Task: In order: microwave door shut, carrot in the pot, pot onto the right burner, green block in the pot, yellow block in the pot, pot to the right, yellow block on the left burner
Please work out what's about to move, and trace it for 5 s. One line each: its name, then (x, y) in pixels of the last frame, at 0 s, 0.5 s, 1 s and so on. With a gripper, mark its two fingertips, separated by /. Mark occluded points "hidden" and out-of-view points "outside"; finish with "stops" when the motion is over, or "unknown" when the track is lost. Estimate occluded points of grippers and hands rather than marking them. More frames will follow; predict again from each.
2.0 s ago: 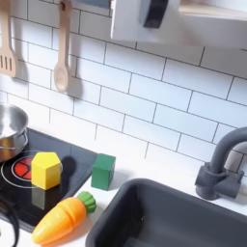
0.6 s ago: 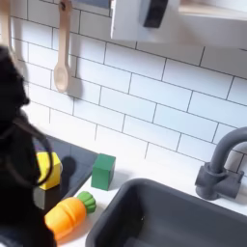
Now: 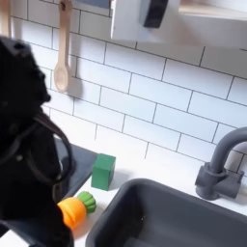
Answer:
white microwave door: (180, 22) (180, 22) (180, 22) (180, 22) (180, 22) (179, 21) (178, 20) (178, 17) (178, 15) (180, 12) (184, 11)
gripper: (13, 231)/outside (37, 229)/outside (63, 216)/outside (80, 199)/(124, 230) (98, 180)/(141, 207) (118, 162)/(160, 185) (132, 146)/(174, 165) (134, 129)/(174, 143) (131, 119)/(170, 130) (132, 106)/(169, 115) (137, 99)/(173, 106)

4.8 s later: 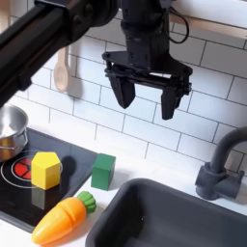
gripper: (136, 99)/(171, 107) (136, 99)/(171, 106) (86, 125)/(122, 135) (62, 147)/(97, 161) (57, 167)/(90, 183) (61, 180)/(93, 197) (54, 188)/(85, 207) (51, 187)/(82, 206) (53, 195)/(83, 214) (57, 200)/(86, 220) (57, 208)/(85, 227)

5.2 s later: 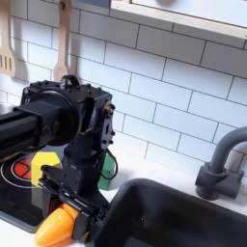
orange toy carrot: (62, 222) (65, 215) (58, 188) (30, 155) (4, 141) (1, 127) (1, 118) (2, 117) (2, 128) (3, 136) (8, 151)
steel pot: (9, 132) (9, 132) (9, 132) (9, 132) (9, 132) (9, 132) (9, 132) (9, 132) (10, 133) (13, 141) (18, 150)
yellow pentagonal block: (46, 170) (46, 170) (46, 170) (46, 170) (46, 170) (46, 170) (46, 170) (46, 170) (46, 170) (48, 171) (58, 173)
gripper: (58, 211)/(83, 228) (61, 211)/(82, 224) (56, 188)/(79, 198) (30, 152)/(54, 159) outside/(21, 148) outside/(6, 135) outside/(1, 127) outside/(5, 121) outside/(6, 130) outside/(5, 144) outside/(20, 152)

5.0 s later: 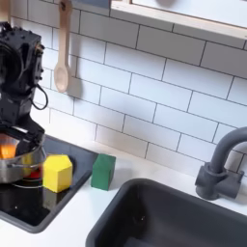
orange toy carrot: (8, 151) (15, 156) (16, 156) (17, 156) (17, 156) (17, 156) (17, 156) (16, 156) (15, 156) (12, 154) (12, 154)
steel pot: (18, 150) (22, 154) (22, 154) (22, 154) (22, 154) (22, 154) (22, 154) (21, 154) (20, 153) (19, 151) (19, 151)
yellow pentagonal block: (58, 173) (68, 175) (68, 175) (68, 175) (68, 175) (68, 175) (68, 175) (67, 175) (65, 173) (70, 173) (75, 172)
gripper: outside/(20, 152) (1, 144)/(31, 156) (21, 120)/(51, 135) (46, 125)/(76, 138) (56, 150)/(86, 162) (59, 151)/(87, 164) (66, 151)/(93, 165) (65, 156)/(90, 172) (60, 155)/(85, 171) (52, 163)/(78, 178) (54, 176)/(79, 189)

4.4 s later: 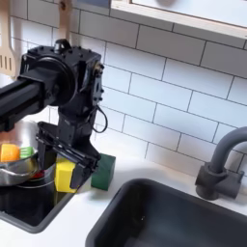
yellow pentagonal block: (69, 174) (74, 173) (79, 171) (81, 171) (81, 171) (81, 171) (81, 171) (82, 167) (83, 163) stops
green block: (103, 172) (103, 172) (103, 172) (103, 172) (103, 172) (103, 172) (103, 172) (104, 171) (108, 168) stops
gripper: (54, 159)/(79, 175) (52, 174)/(78, 188) (68, 178)/(75, 182) (71, 180)/(74, 181) (62, 166)/(85, 177) (69, 157)/(100, 168) (84, 171)/(118, 178) (95, 170)/(127, 177) (102, 158)/(132, 164) (98, 154)/(127, 163) (98, 149)/(125, 160)

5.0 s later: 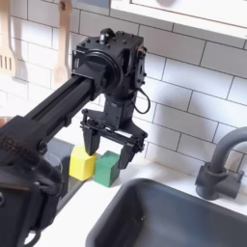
yellow pentagonal block: (83, 163) (85, 165) (88, 166) (91, 168) (91, 168) (90, 168) (83, 165) (71, 162) (68, 161) stops
green block: (108, 169) (113, 171) (119, 174) (124, 176) (125, 177) (124, 177) (118, 175) (108, 173) (105, 172) (107, 172) (108, 173)
gripper: (98, 149)/(125, 160) (107, 149)/(135, 159) (114, 153)/(141, 164) (114, 161)/(142, 171) (114, 164)/(142, 175) (111, 164)/(137, 179) (108, 162)/(132, 179) (90, 161)/(113, 179) (92, 161)/(117, 176) (95, 161)/(120, 174) (98, 163)/(123, 175)

